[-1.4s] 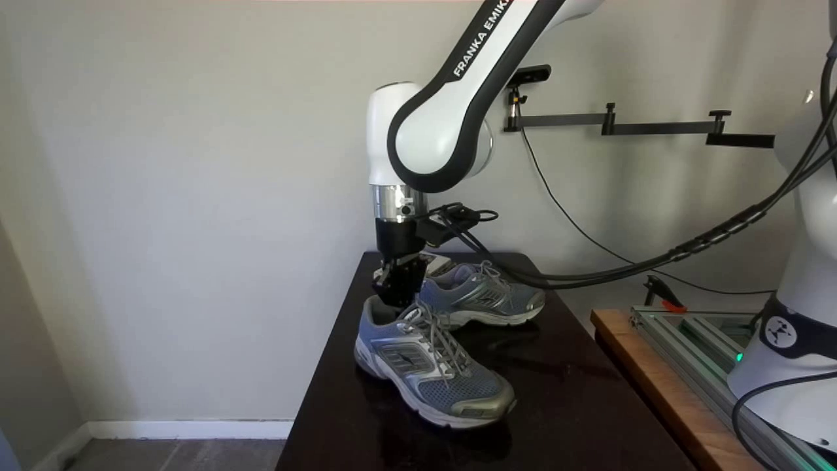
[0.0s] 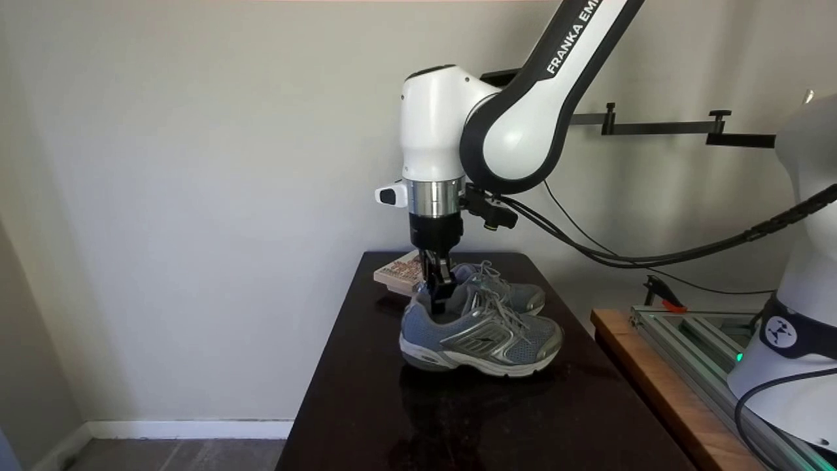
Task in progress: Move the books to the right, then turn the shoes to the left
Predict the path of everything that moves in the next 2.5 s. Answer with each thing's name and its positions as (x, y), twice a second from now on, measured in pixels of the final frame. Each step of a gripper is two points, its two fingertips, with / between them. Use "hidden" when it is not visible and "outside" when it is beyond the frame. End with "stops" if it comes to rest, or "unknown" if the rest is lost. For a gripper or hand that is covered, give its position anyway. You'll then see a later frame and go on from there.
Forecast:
gripper: (436, 307)/(438, 310) (446, 310)/(448, 313) (448, 300)/(454, 309) (444, 269)/(452, 292) (467, 251)/(465, 274) (465, 232)/(461, 254)

